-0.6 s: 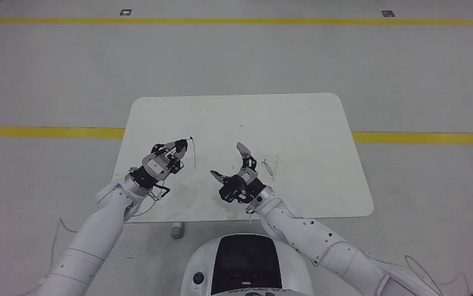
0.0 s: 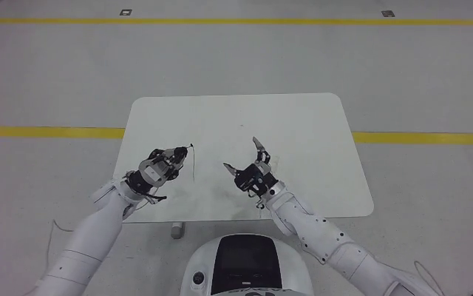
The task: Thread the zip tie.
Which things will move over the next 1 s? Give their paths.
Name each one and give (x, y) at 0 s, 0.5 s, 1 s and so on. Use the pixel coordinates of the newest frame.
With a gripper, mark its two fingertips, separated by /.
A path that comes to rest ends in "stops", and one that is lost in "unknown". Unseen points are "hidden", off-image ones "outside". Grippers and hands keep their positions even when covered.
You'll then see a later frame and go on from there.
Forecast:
black zip tie: (194, 158) (189, 153) (184, 153)
robot's left gripper: (187, 150)/(186, 149) (182, 147)/(181, 146) (175, 146)/(175, 146)
robot's right gripper: (223, 165)/(256, 136) (228, 164)/(261, 132) (237, 158)/(272, 127)

